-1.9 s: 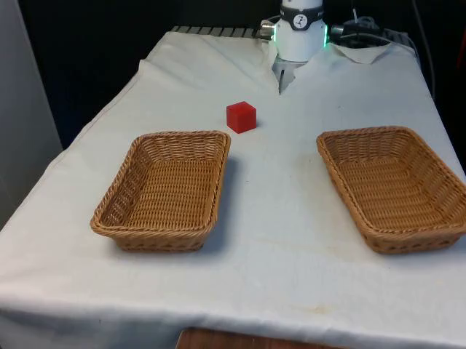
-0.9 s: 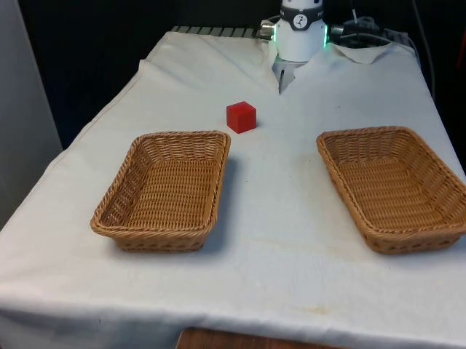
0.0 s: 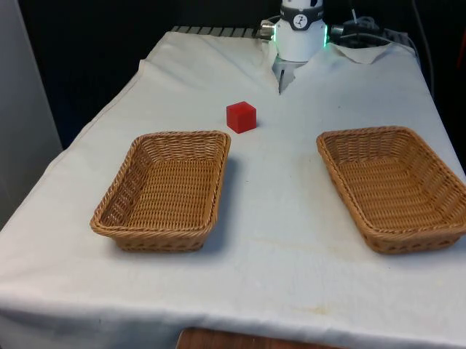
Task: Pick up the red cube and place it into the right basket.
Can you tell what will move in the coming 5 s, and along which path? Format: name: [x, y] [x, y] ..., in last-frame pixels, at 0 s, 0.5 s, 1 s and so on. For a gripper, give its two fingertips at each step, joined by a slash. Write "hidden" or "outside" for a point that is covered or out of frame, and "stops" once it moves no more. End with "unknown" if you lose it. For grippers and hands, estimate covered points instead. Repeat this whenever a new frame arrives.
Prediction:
black robot gripper: outside [264, 21]/[312, 28] [262, 44]/[307, 52] [258, 62]/[301, 70] [252, 75]/[291, 86] [241, 91]/[277, 104] [238, 100]/[271, 116] [232, 95]/[264, 111] [229, 93]/[258, 110] [230, 98]/[257, 115] [234, 108]/[253, 123]

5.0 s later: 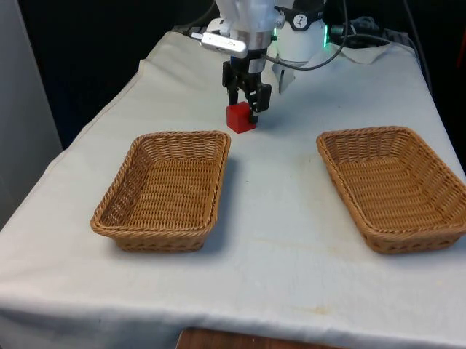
red cube: [241, 117] [237, 114] [230, 105] [221, 90] [213, 81] [205, 87] [197, 104] [188, 120] [177, 145] [174, 172] [178, 179]
black robot gripper: [234, 108]/[253, 123] [232, 105]/[248, 121] [226, 95]/[241, 111] [216, 80]/[232, 97] [207, 70]/[226, 86] [198, 76]/[219, 93] [189, 92]/[210, 110] [180, 109]/[202, 128] [169, 133]/[192, 153] [163, 158]/[188, 176] [158, 161]/[193, 177]

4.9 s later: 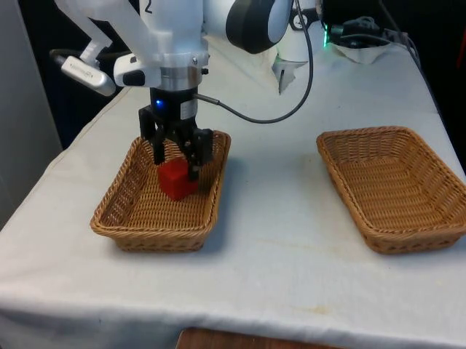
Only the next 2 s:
black robot gripper: [159, 164]/[193, 180] [155, 149]/[193, 166] [156, 135]/[197, 151] [169, 122]/[215, 138] [178, 115]/[225, 129]

